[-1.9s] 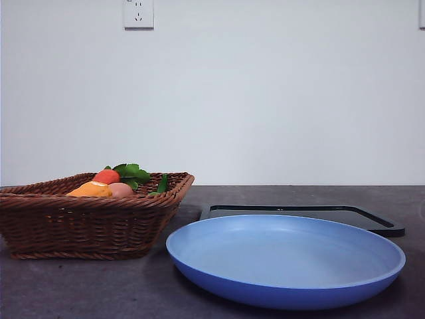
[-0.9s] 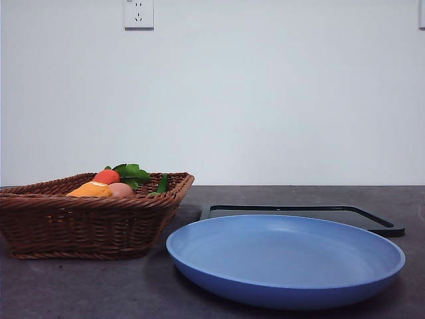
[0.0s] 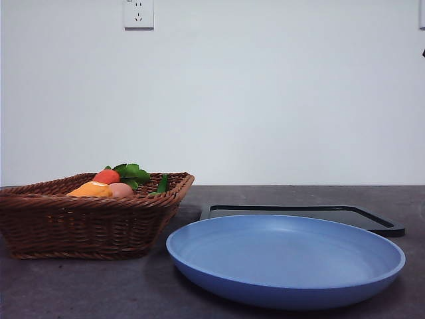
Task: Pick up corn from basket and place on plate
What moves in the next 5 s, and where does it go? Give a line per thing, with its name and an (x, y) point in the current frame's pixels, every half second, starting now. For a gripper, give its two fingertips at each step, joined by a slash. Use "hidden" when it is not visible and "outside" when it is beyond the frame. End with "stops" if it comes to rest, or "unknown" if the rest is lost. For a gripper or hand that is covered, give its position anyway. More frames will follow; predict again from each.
blue plate: (286, 261) (286, 261) (286, 261) (284, 261) (305, 210) (332, 128) (336, 96) (331, 93) (310, 129) (287, 157) (276, 161)
orange corn cob: (85, 200) (85, 200) (85, 200) (85, 200) (85, 200) (85, 200) (85, 200) (84, 202) (139, 132) (210, 110) (254, 146)
left gripper: outside outside outside outside (0, 56)/(40, 50) (32, 122)/(79, 118) (57, 197)/(108, 194) (63, 207)/(99, 205) (116, 135)/(156, 129) (185, 111)/(231, 103) (225, 149)/(279, 140)
right gripper: (423, 55)/(424, 76) (380, 129)/(413, 150) (354, 219)/(391, 235) (359, 252)/(382, 258) (385, 190)/(395, 196) (412, 108)/(420, 115) (415, 81)/(424, 88) (413, 78)/(422, 86) (387, 116)/(394, 124) (360, 149)/(366, 155) (349, 156)/(355, 161)

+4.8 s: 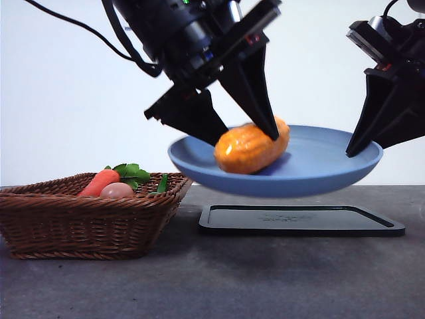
blue plate: (276, 161) (276, 160) (276, 157) (295, 160) (290, 178) (288, 204) stops
orange corn cob: (252, 146) (256, 146) (271, 145) (305, 156) (299, 176) (295, 201) stops
left gripper: (226, 146)/(276, 140) (225, 152)/(284, 139) (241, 113)/(289, 85) (245, 59)/(289, 21) (244, 49)/(288, 9) (244, 49)/(288, 9) (244, 49)/(288, 9) (246, 48)/(276, 22) (254, 40)/(263, 32) (266, 27)/(272, 22) outside
right gripper: (349, 156)/(355, 161) (349, 155)/(355, 161) (349, 155)/(355, 160) (366, 154)/(373, 160) (348, 176)/(354, 180) (343, 186)/(354, 193) (343, 149)/(363, 161) (370, 31)/(386, 48) (379, 9)/(385, 17) stops

